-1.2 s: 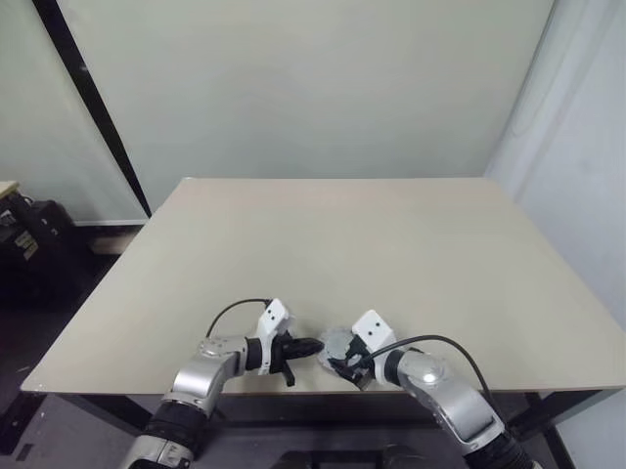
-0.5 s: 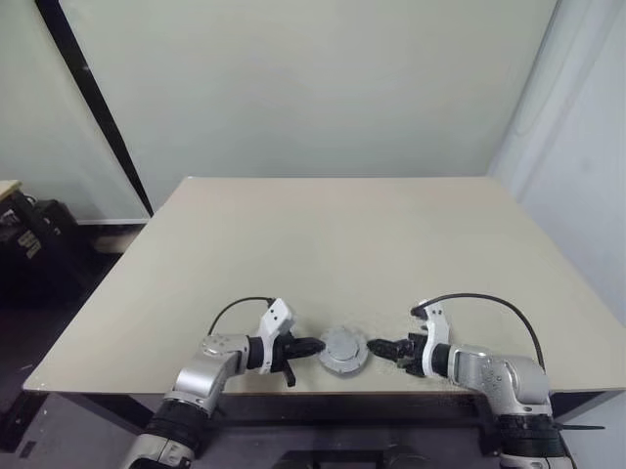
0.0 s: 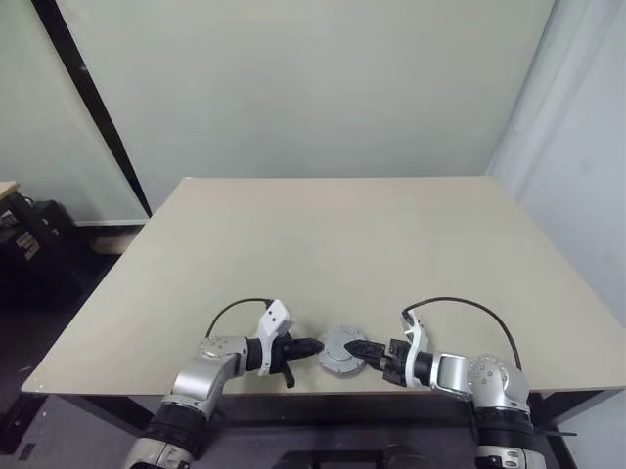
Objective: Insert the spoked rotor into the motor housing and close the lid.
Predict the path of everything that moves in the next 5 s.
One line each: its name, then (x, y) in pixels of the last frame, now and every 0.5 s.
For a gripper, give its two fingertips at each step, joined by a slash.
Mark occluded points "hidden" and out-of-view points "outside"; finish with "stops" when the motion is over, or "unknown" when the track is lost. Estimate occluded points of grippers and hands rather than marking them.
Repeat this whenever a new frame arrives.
gray round motor housing: (342, 351) (341, 350) (339, 348) (338, 347) (336, 333) (334, 323) (330, 328) (308, 320) (250, 298) (232, 304) (232, 306)
left gripper: (324, 345)/(320, 349) (322, 345)/(318, 349) (320, 344)/(316, 349) (313, 338)/(318, 346) (320, 320)/(318, 331) (330, 308)/(322, 321) (335, 317)/(327, 330) (308, 308)/(304, 319) (245, 289)/(254, 292) (227, 290)/(231, 301) (219, 284)/(250, 290)
right gripper: (344, 345)/(356, 355) (344, 338)/(356, 354) (354, 338)/(360, 350) (354, 338)/(360, 349) (354, 326)/(358, 337) (351, 317)/(355, 329) (344, 318)/(349, 334) (339, 316)/(348, 325) (337, 322)/(359, 304) stops

